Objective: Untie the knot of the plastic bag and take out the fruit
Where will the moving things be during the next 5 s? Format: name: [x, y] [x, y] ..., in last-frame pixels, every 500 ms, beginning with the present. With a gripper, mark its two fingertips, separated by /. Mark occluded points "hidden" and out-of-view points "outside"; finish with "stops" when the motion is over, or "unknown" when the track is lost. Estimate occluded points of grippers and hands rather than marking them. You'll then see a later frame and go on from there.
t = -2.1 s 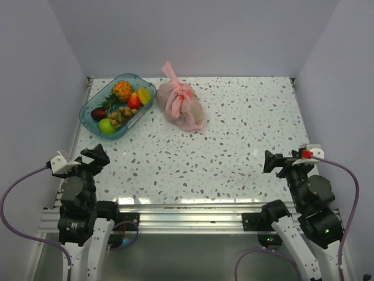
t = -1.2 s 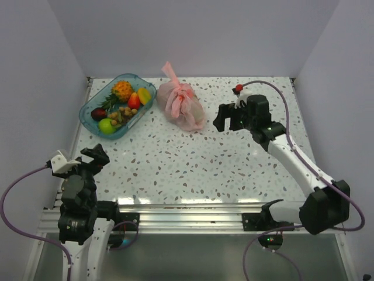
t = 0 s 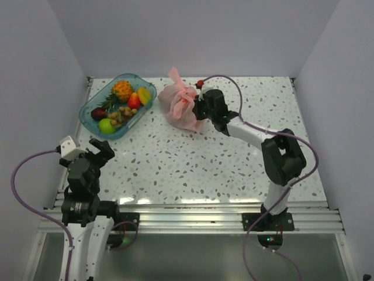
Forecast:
pink plastic bag: [181, 105] [192, 136] [195, 141] [197, 143] [197, 145] [199, 147] [202, 144] [196, 146] [195, 149] [196, 151] [192, 151]
robot's left gripper: [86, 153]/[106, 141] [122, 136]/[141, 130] [161, 126]/[179, 130] [173, 125]/[190, 132] [180, 128]/[196, 135] [195, 133]/[198, 135] [185, 129]/[185, 129] [165, 130]/[165, 130] [166, 135]/[166, 135] [165, 137]/[165, 137] [158, 138]/[158, 138]
robot's right gripper: [193, 110]/[193, 110] [200, 148]/[200, 148] [204, 155]/[215, 149] [197, 146]/[207, 142] [205, 149]/[205, 149] [206, 150]/[206, 150] [219, 143]/[219, 143] [221, 146]/[228, 143] [192, 141]/[200, 133] [191, 147]/[197, 141] [198, 139]/[198, 139]

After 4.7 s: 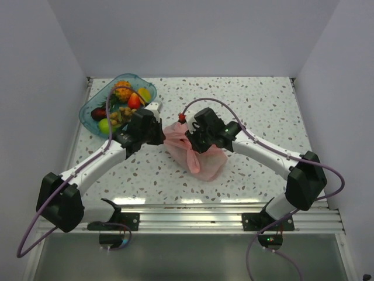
pink plastic bag: [195, 151] [189, 151] [190, 156] [192, 159] [193, 161] [195, 142] [198, 123] [202, 133] [205, 140] stops
robot's left gripper: [164, 137]/[164, 137] [158, 136]/[158, 136] [152, 152]/[161, 149] [162, 128]/[178, 135] [174, 137]/[185, 144] [176, 126]/[176, 126] [169, 94]/[169, 94] [162, 143]/[162, 143] [144, 142]/[157, 140] [147, 135]/[166, 138] [150, 137]/[169, 141]
robot's right gripper: [194, 148]/[195, 146] [201, 129]/[201, 129] [203, 134]/[203, 134] [203, 142]/[203, 142] [205, 148]/[205, 148] [210, 144]/[210, 144] [221, 108]/[221, 108] [220, 150]/[220, 150] [208, 144]/[222, 136] [196, 147]/[208, 133] [203, 143]/[206, 139]

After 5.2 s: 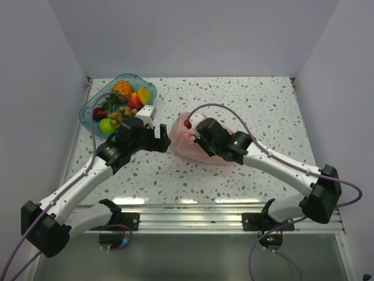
pink plastic bag: [205, 140] [205, 142] [204, 143] [202, 143] [194, 143] [192, 153] [193, 156] [193, 157] [194, 158] [196, 153] [199, 153]
robot's left gripper: [151, 137]/[170, 141] [170, 126]/[187, 137] [187, 132]/[197, 150] [192, 140]/[193, 140] [158, 122]/[158, 122] [153, 147]/[153, 147] [153, 148]/[153, 148] [154, 149]/[154, 149] [155, 150]/[155, 150] [157, 150]/[157, 150] [164, 151]/[165, 151]
robot's right gripper: [207, 144]/[207, 144] [210, 148]/[210, 148] [209, 149]/[209, 149] [209, 151]/[209, 151] [227, 152]/[227, 152] [227, 177]/[229, 177] [202, 155]/[219, 142] [186, 159]/[199, 145] [185, 152]/[190, 147] [188, 123]/[188, 123] [190, 123]/[198, 122]

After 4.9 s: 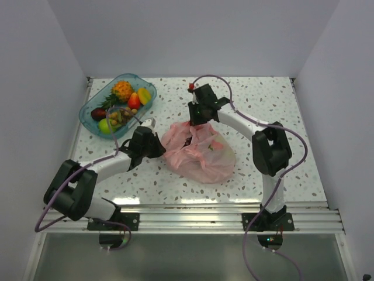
pink plastic bag: [199, 153] [199, 152] [201, 150] [200, 147] [196, 138] [194, 140] [195, 141] [197, 141] stops
dark grape bunch: [188, 143] [188, 143] hidden hidden hidden [189, 134] [189, 135] [188, 139] stops
robot's left gripper: [164, 150]/[165, 150] [161, 144]/[163, 144] [160, 146]/[160, 146] [163, 133]/[163, 133] [159, 106]/[174, 102] [160, 133]/[177, 124] [181, 149]/[196, 140] [177, 170]/[177, 170] [174, 168]/[179, 168] [162, 159]/[180, 158] [159, 135]/[179, 134]
robot's right gripper: [192, 124]/[194, 123] [187, 130]/[206, 122] [214, 150]/[222, 147] [232, 146]/[232, 146] [217, 134]/[217, 134] [215, 144]/[215, 144] [215, 144]/[215, 144] [231, 137]/[231, 137] [230, 144]/[236, 146] [212, 132]/[230, 125] [195, 130]/[210, 119]

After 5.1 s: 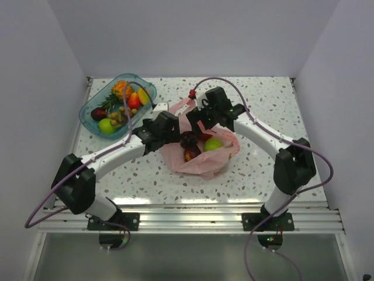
dark red apple: [192, 153] [192, 153] [192, 153] [192, 153] [193, 154] [193, 154] [191, 155] [192, 155] hidden hidden [134, 104]
robot's left gripper: [156, 136]/[175, 135] [161, 152]/[163, 152] [158, 151]/[173, 150] [162, 149]/[181, 149] [171, 161]/[189, 162] [181, 150]/[199, 150] [182, 155]/[199, 156] [183, 150]/[200, 151] [155, 104]/[172, 99] [123, 107]/[137, 99] [124, 107]/[141, 97]
robot's right gripper: [193, 130]/[207, 119] [210, 116]/[211, 116] [203, 113]/[221, 110] [213, 135]/[233, 132] [224, 170]/[235, 171] [226, 171]/[227, 172] [224, 172]/[225, 172] stops

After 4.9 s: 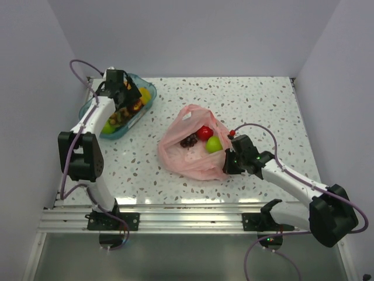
pink plastic bag: [196, 145] [196, 146] [202, 151] stops
green apple: [214, 145] [214, 146] [217, 146] [217, 146] [216, 142] [211, 137] [160, 106] [109, 110] [102, 110] [99, 110] [98, 111]
robot's left gripper: [122, 106]/[139, 96] [165, 131]/[184, 129] [190, 147]/[210, 150] [203, 144]/[222, 145] [206, 147]/[222, 147] [200, 144]/[217, 145] [156, 114]/[173, 111] [99, 114]/[113, 104] [95, 114]/[110, 102] [129, 111]/[148, 105] [185, 139]/[205, 142]
robot's right gripper: [223, 171]/[223, 171] [224, 173]/[224, 173] [230, 178]/[230, 178] stops

